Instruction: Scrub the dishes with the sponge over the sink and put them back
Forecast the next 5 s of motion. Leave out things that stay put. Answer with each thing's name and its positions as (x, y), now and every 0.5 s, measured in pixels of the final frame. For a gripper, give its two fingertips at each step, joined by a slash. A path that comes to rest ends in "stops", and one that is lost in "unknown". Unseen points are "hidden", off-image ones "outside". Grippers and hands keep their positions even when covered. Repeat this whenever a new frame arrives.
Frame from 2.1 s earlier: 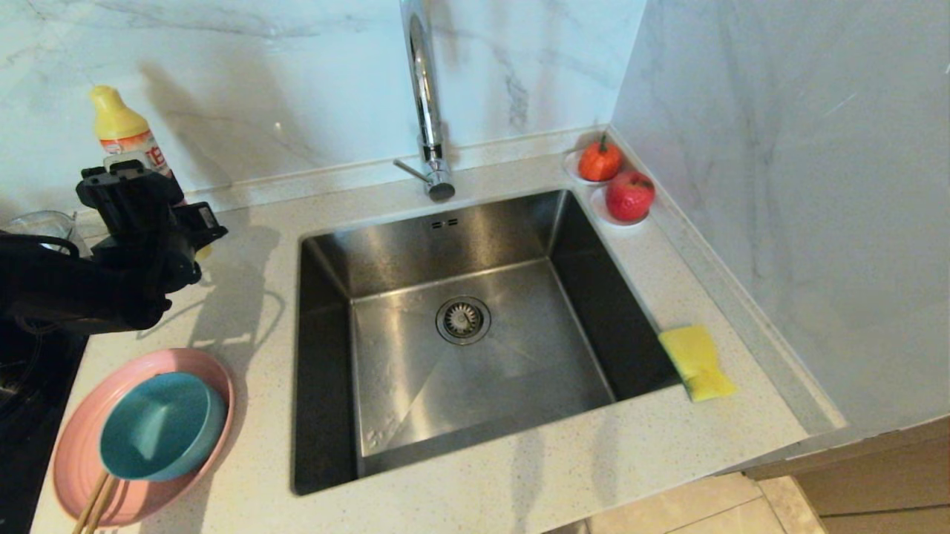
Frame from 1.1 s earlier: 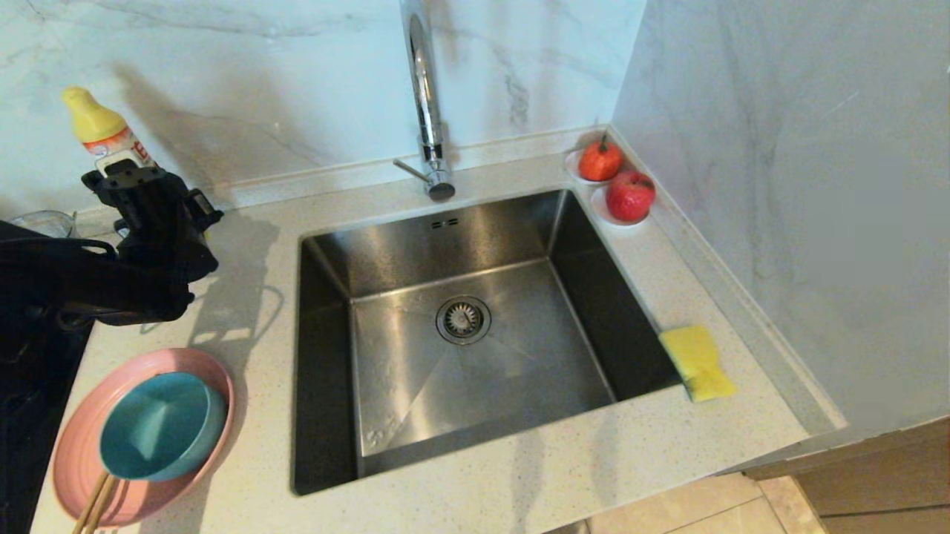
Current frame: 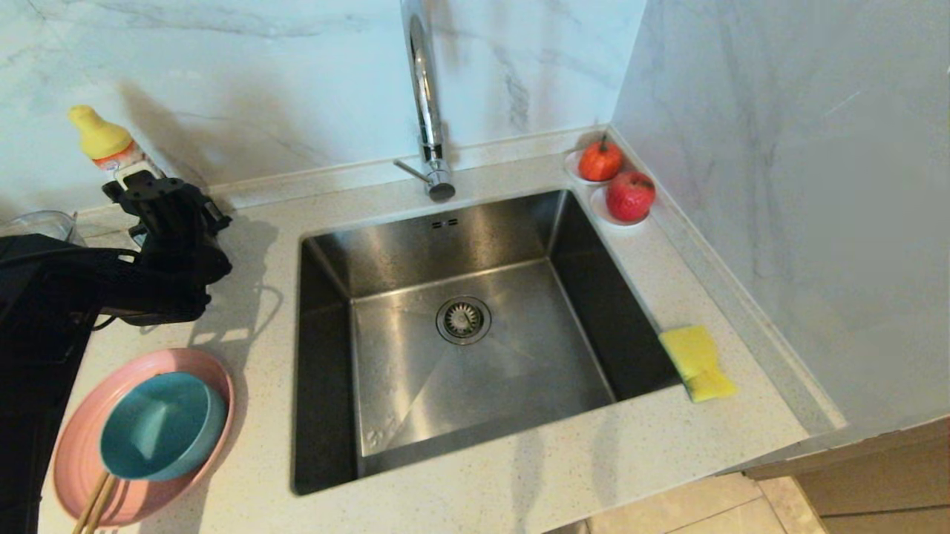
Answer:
robot's left gripper: (146, 216)/(194, 196) (114, 190)/(178, 164) (34, 110)/(119, 77) outside (12, 16)/(14, 15) (67, 231)/(69, 231) (177, 215)/(178, 215) (275, 173)/(276, 173) (309, 172)/(310, 171) (323, 174)/(324, 173) (324, 165)/(325, 165)

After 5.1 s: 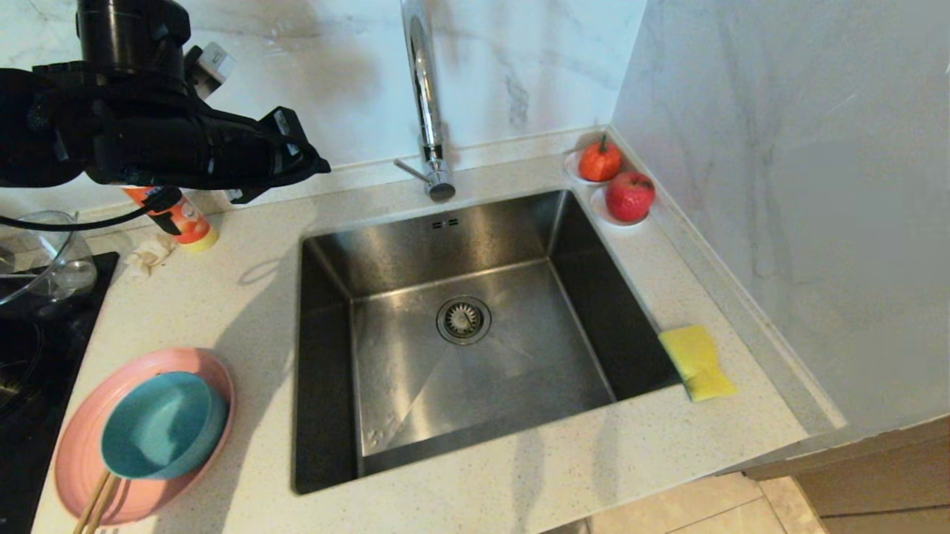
robot's left gripper: (324, 164)/(325, 164) (332, 160)/(333, 159) (345, 148)/(346, 147) (367, 151)/(367, 151) (383, 158)/(383, 157) (386, 160)/(387, 160) (390, 158)/(391, 158) (399, 165)/(399, 164) (402, 171)/(403, 170) (414, 177)/(414, 177) (417, 182)/(418, 181)

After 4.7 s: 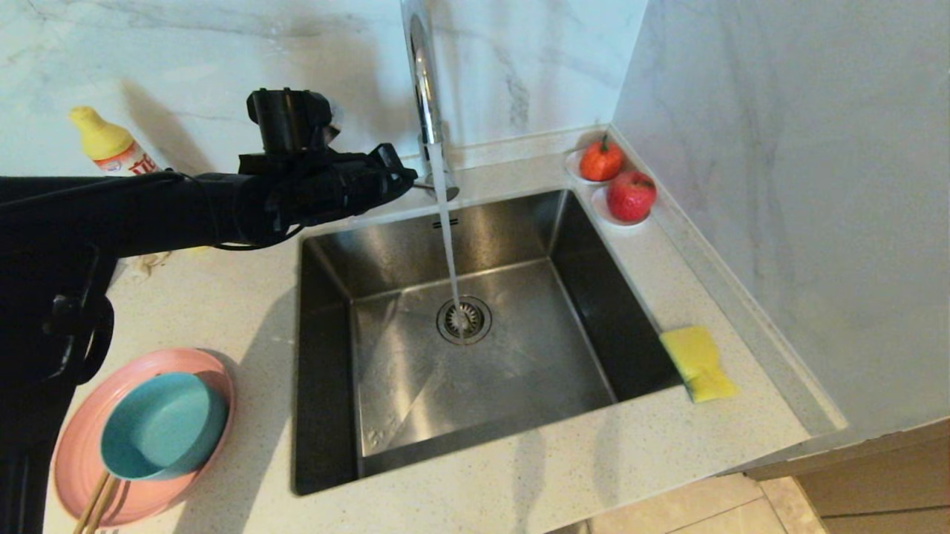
robot's left gripper: (416, 180)/(417, 179) (414, 176)/(414, 176) (374, 140)/(375, 139) (304, 87)/(305, 87) (173, 114)/(175, 114) (3, 284)/(5, 284) outside outside outside outside outside

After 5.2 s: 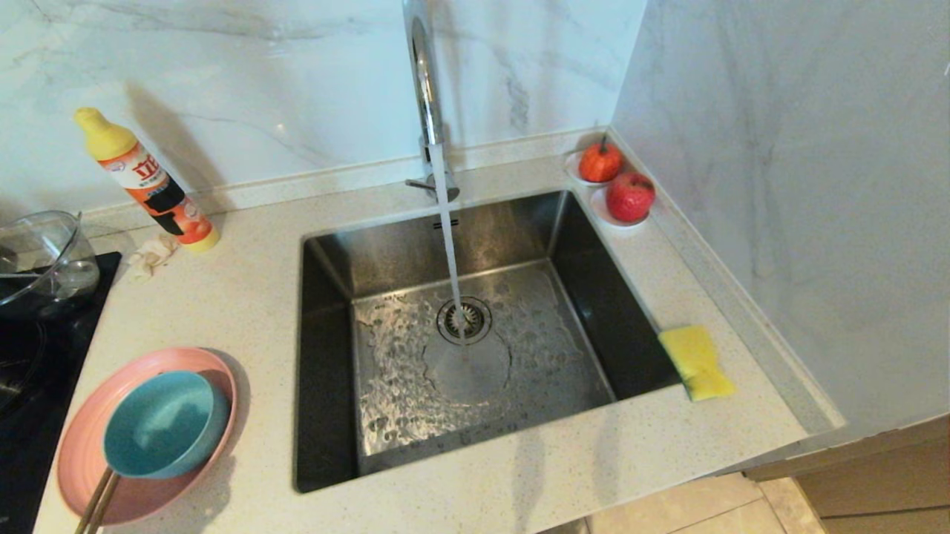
robot's left gripper: outside outside outside outside outside outside outside outside outside outside/(154, 522) outside/(145, 524)

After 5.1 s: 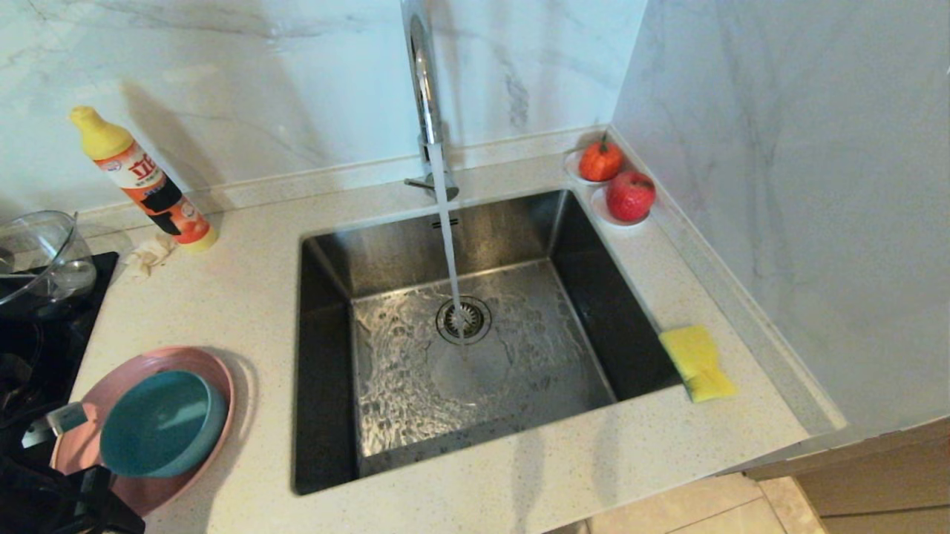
pair of wooden chopsticks: (114, 467) (108, 455) (104, 449) (45, 423) (3, 410) (54, 353) (201, 321) (349, 289) (416, 286) (428, 287) (435, 292)
robot's left gripper: outside/(141, 525) outside (108, 528)/(114, 525) (61, 512)/(67, 509) outside/(1, 444) (77, 286)/(82, 285) (297, 278)/(301, 278) (380, 331)/(384, 332) (413, 351)/(417, 352) (431, 333)/(434, 334) (440, 329)/(444, 330)

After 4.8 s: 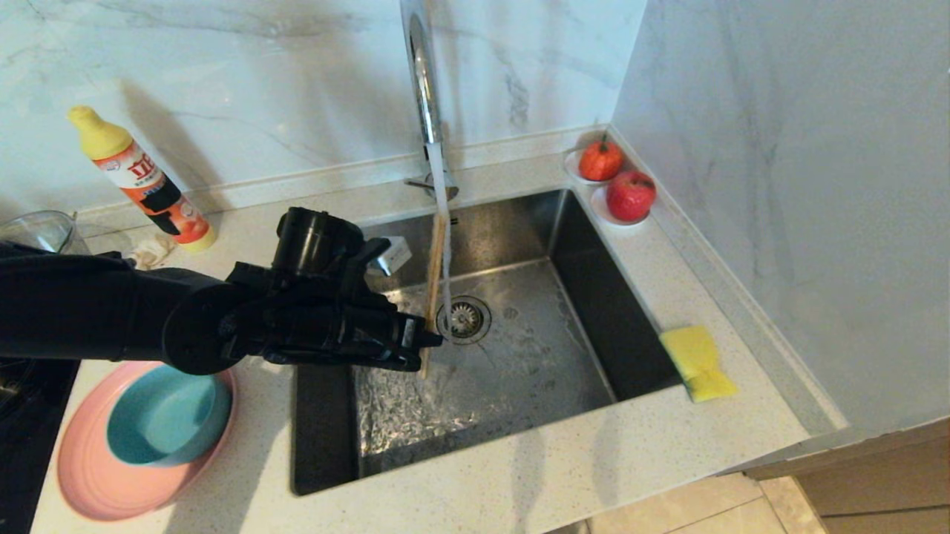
pair of wooden chopsticks: (432, 295) (440, 288) (437, 287) (386, 280) (318, 271) (252, 241) (140, 181) (58, 136) hidden hidden hidden
robot's left gripper: (435, 336)/(438, 337) (443, 324)/(446, 325) (440, 316)/(443, 317) (412, 338)/(416, 339) (324, 337)/(329, 338) (288, 325)/(293, 325) (198, 255)/(205, 254) (25, 109)/(35, 108) outside outside outside

